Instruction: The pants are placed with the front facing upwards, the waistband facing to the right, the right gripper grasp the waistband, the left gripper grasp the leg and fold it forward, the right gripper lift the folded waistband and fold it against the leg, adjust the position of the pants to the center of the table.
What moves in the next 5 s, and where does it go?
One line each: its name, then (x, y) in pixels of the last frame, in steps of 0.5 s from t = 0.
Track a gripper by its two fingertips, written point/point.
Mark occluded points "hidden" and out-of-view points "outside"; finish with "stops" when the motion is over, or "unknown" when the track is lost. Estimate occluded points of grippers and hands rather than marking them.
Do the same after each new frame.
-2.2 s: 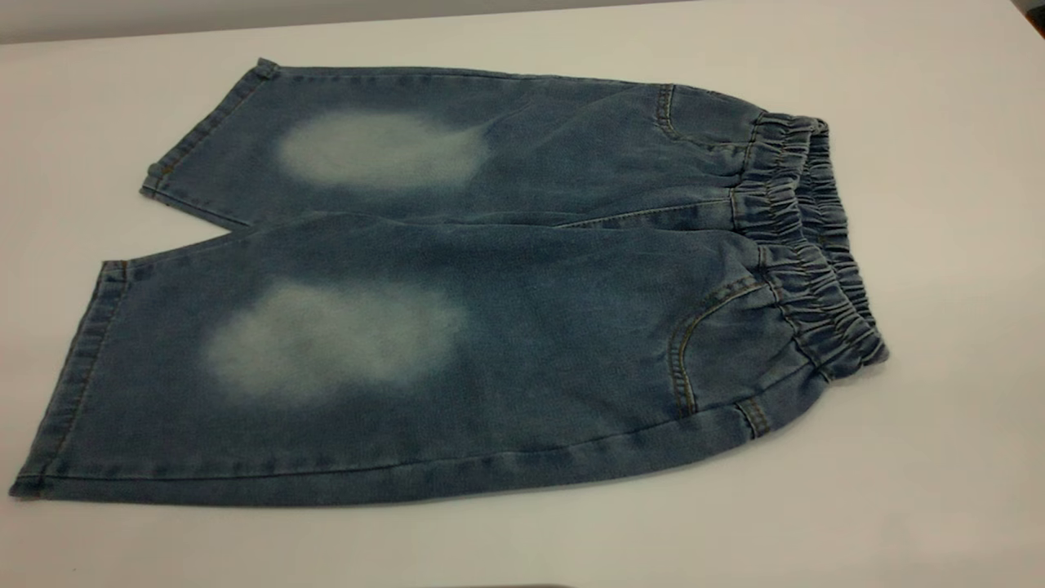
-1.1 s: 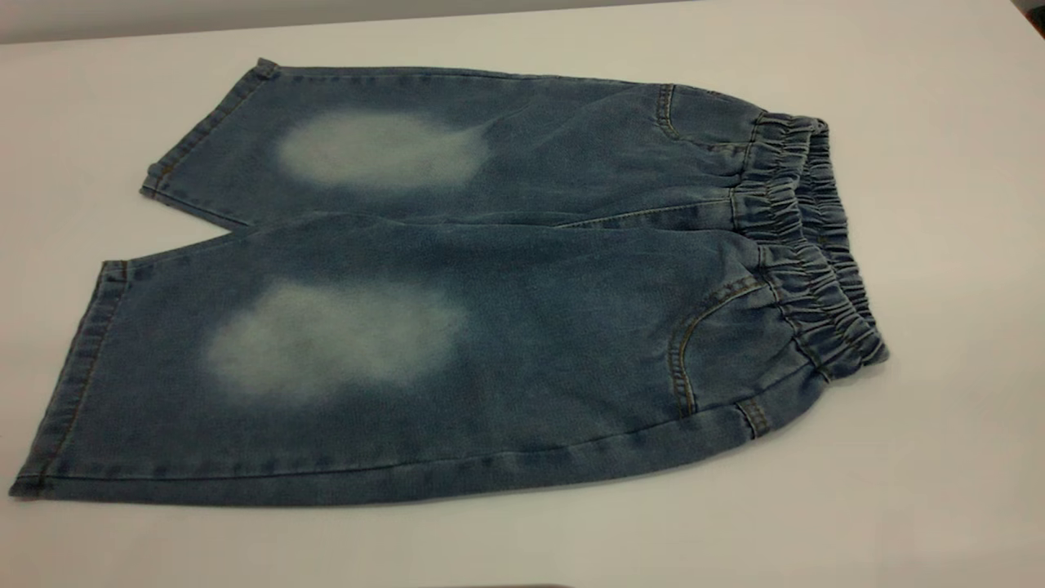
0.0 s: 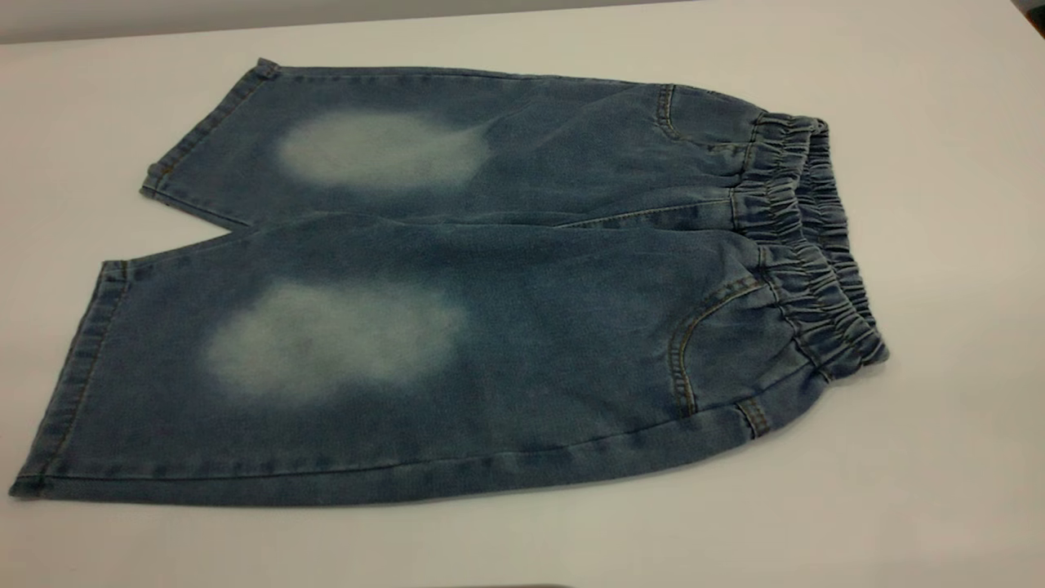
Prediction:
robot's left gripper: outside outside outside outside outside/(40, 163) (9, 165)/(68, 166) (12, 167)/(70, 168) (12, 166)/(69, 169) (12, 166)/(69, 169) (12, 166)/(69, 170) outside/(7, 243)
robot's right gripper: outside outside outside outside (905, 307)/(974, 342) (836, 331)/(892, 366) (833, 349)/(885, 387) (814, 314)/(862, 349) (814, 326)/(858, 358) (788, 312)/(825, 343) (821, 374)/(824, 377)

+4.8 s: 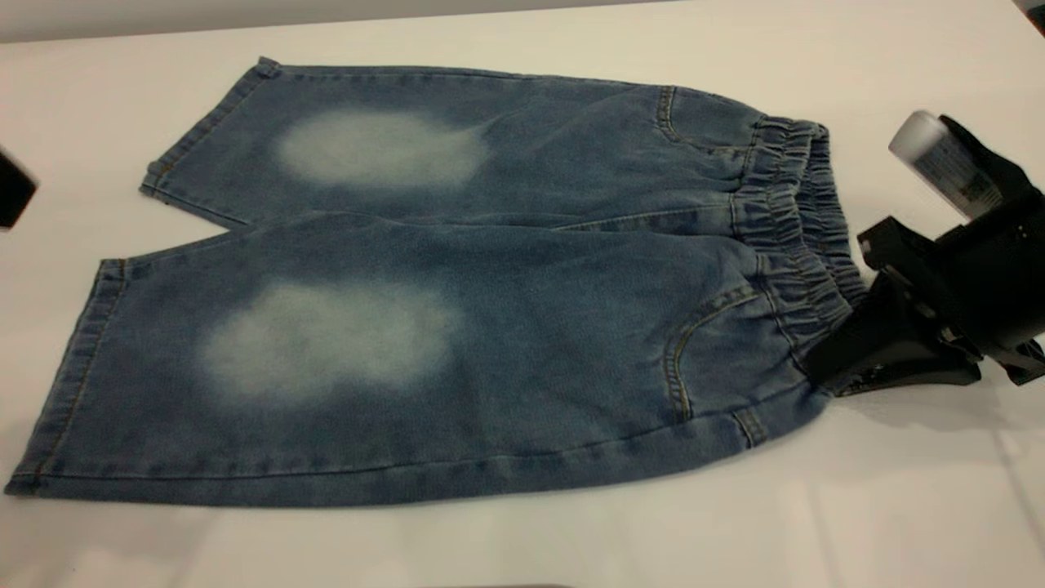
blue denim pants: (451, 291) (451, 291) (451, 291) (451, 291) (451, 289) (452, 283) (467, 275) (498, 242) (527, 231) (555, 236) (565, 233)
robot's left gripper: outside/(41, 201) outside (3, 412)/(41, 453) (94, 438)/(119, 487) (112, 447)/(120, 462) (103, 398)/(104, 400) outside (2, 155)/(4, 158) (154, 51)/(156, 54) (243, 90)/(244, 92) (293, 95)/(295, 96)
robot's right gripper: (815, 367)/(825, 374) (815, 364)/(818, 367) (809, 354)/(812, 357) (809, 354)/(812, 357) (800, 348)/(804, 351) (786, 286)/(789, 290) (868, 284)/(872, 288) (918, 267)/(922, 272) (893, 217)/(897, 223) (843, 242)/(846, 247) (828, 232)/(831, 239)

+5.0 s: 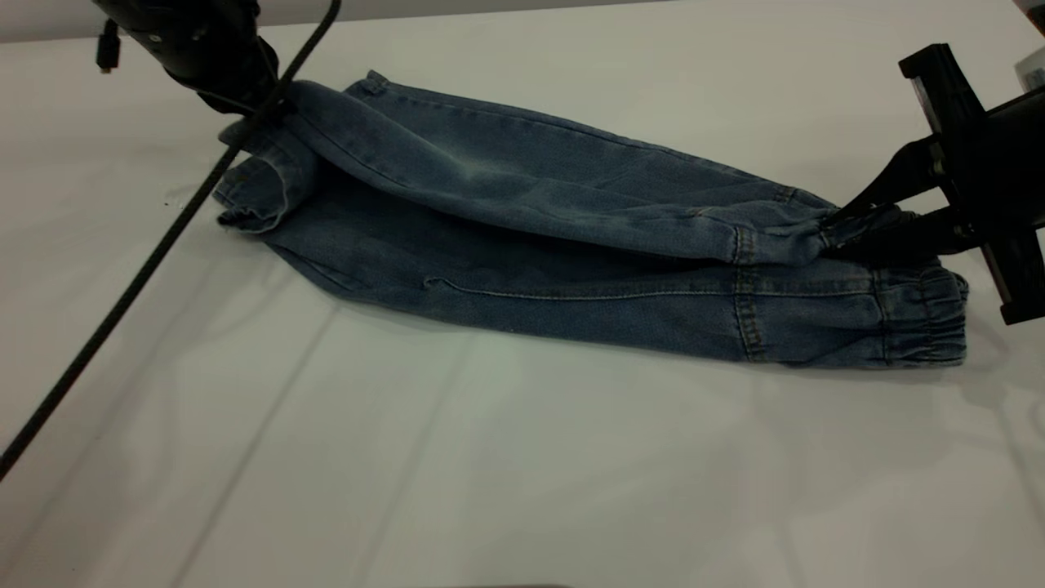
blue denim pants: (565, 234) (568, 228) (571, 219) (572, 211) stops
robot's left gripper: (291, 93)/(293, 94) (305, 84)/(307, 86) (312, 60)/(318, 63) (311, 29)/(343, 51) (335, 18)/(368, 42) outside outside outside stops
robot's right gripper: (828, 232)/(831, 239) (848, 226)/(850, 233) (848, 167)/(850, 176) (853, 160)/(862, 190) (807, 116)/(828, 175) (811, 137)/(853, 195) (882, 298)/(968, 346) (884, 263)/(953, 323) (865, 278)/(931, 346) (870, 273)/(924, 332) (875, 274)/(929, 332)

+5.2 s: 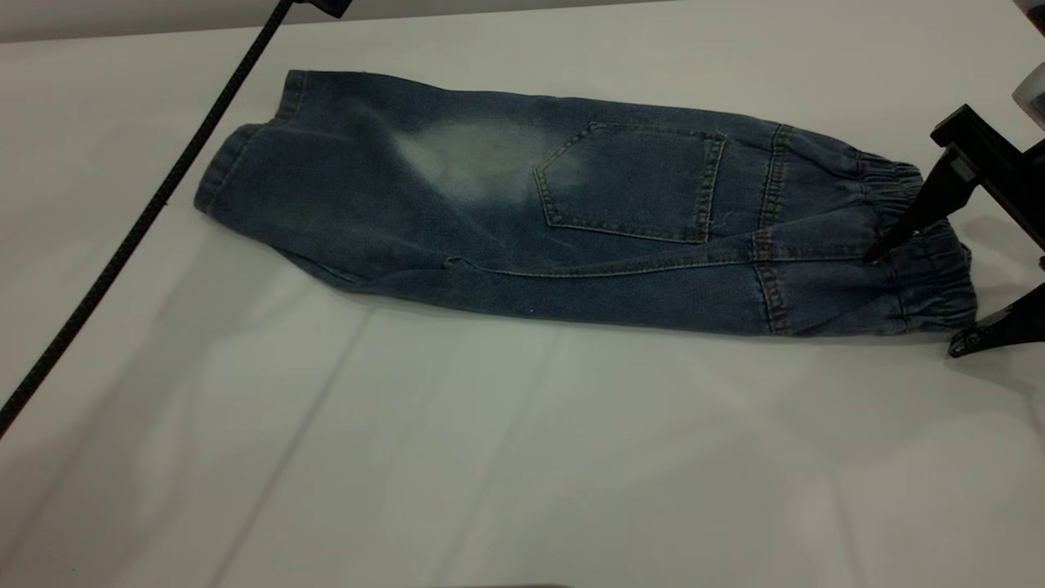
blue denim pants: (576, 209) (567, 201) (554, 189) (540, 176) (547, 176) (569, 189) (552, 193) (512, 200) (470, 205) (453, 221) (438, 230)
robot's left gripper: outside outside/(359, 9) (321, 0)/(356, 22) (426, 93)/(459, 114) (593, 202)/(625, 229) (619, 123)/(655, 151) (409, 64)/(444, 84) outside outside outside outside
robot's right gripper: (878, 271)/(939, 334) (861, 229)/(909, 288) (904, 230)/(916, 245) (879, 168)/(883, 173) outside outside outside outside (410, 19)/(417, 19) (349, 146)/(359, 144) (269, 113)/(340, 110)

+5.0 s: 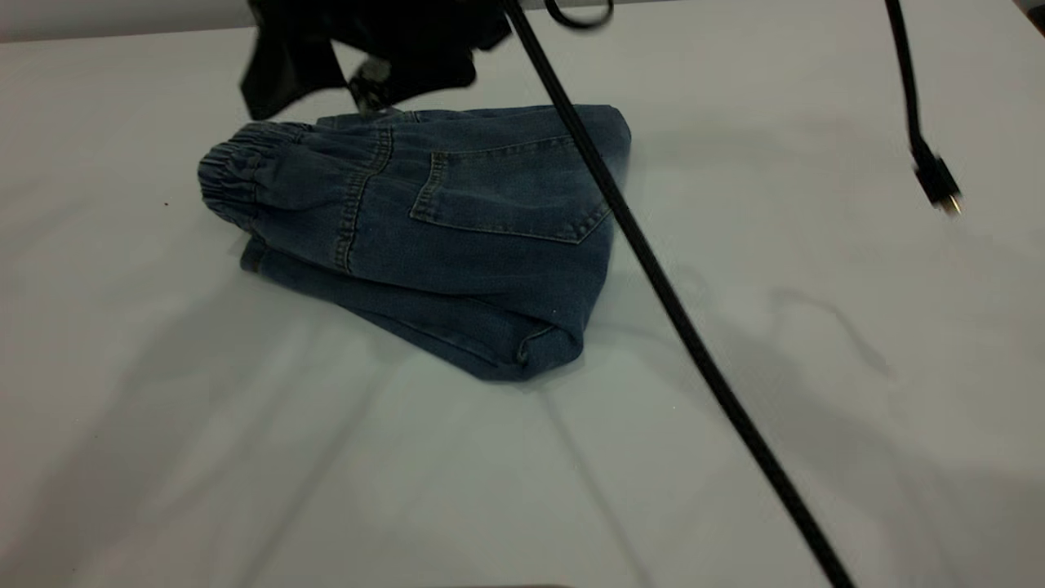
robot's right gripper: (269, 113)/(340, 110) (313, 84)/(390, 77) (296, 148)/(361, 164) (362, 225)/(408, 253) (377, 257)/(427, 277) (400, 284)/(457, 283) (404, 224)/(463, 215) outside outside outside (946, 56)/outside

